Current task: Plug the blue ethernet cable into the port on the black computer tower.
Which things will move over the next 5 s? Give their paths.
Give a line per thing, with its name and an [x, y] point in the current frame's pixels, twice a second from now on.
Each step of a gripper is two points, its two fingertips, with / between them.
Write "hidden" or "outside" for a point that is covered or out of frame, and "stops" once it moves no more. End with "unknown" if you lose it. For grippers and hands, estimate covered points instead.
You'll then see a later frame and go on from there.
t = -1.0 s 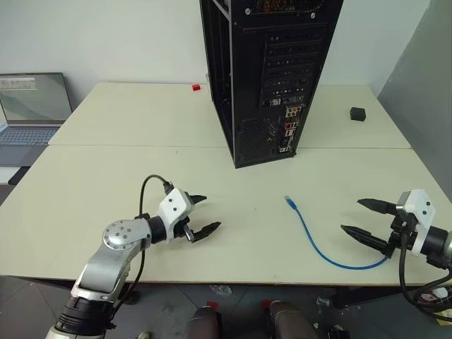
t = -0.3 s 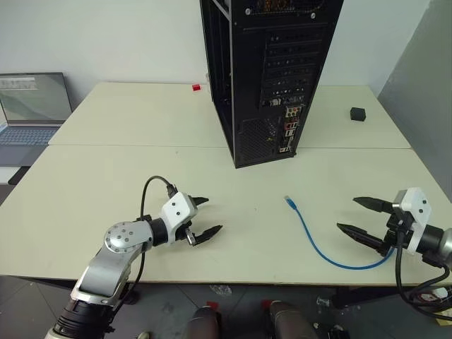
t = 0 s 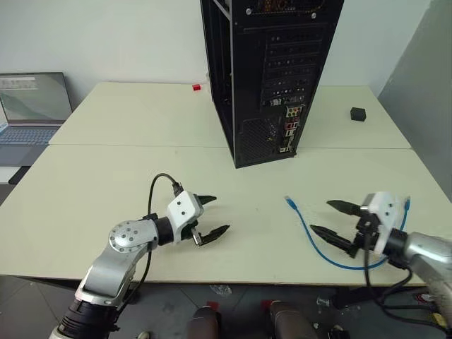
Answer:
blue ethernet cable: [349, 238] [349, 238] [350, 239] [343, 237] [333, 239] [331, 239] [330, 238] [326, 235] stops
left gripper: [217, 198]/[230, 225] [227, 198]/[239, 228] [228, 197]/[239, 227] [237, 209]/[244, 242] [246, 217]/[249, 245] [249, 225]/[249, 232] [248, 222]/[248, 230] [244, 215]/[242, 223] [241, 209]/[239, 218] stops
right gripper: [326, 202]/[309, 225] [304, 201]/[283, 215] [296, 206]/[291, 210] [278, 214]/[278, 220] [260, 225]/[260, 231] [258, 225]/[259, 230] [260, 217]/[259, 235] [270, 197]/[264, 225] [256, 202]/[246, 226] [249, 210]/[244, 221] [248, 211]/[246, 218]

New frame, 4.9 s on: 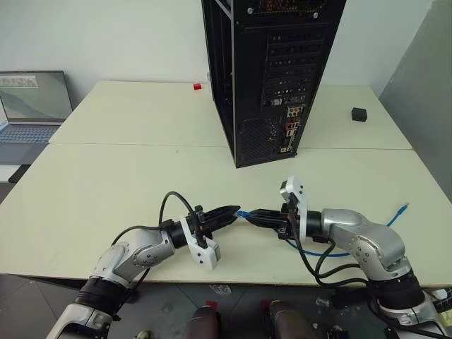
blue ethernet cable: [326, 232] [326, 232] [340, 218] [349, 206] [357, 195] [354, 194] [354, 193] [354, 192] [352, 191] stops
left gripper: [241, 207]/[239, 215] [243, 203]/[244, 216] [234, 169]/[249, 201] [238, 157]/[262, 184] [243, 145]/[275, 167] [243, 145]/[274, 167] [242, 144]/[274, 166] [241, 143]/[273, 165] stops
right gripper: [248, 212]/[245, 218] [251, 210]/[249, 215] [279, 179]/[276, 183] [290, 156]/[287, 160] [301, 134]/[297, 138] [297, 134]/[293, 137] [297, 131]/[294, 134] [296, 130]/[292, 133] [294, 129]/[290, 133] [292, 129]/[289, 133] [290, 128]/[287, 131]

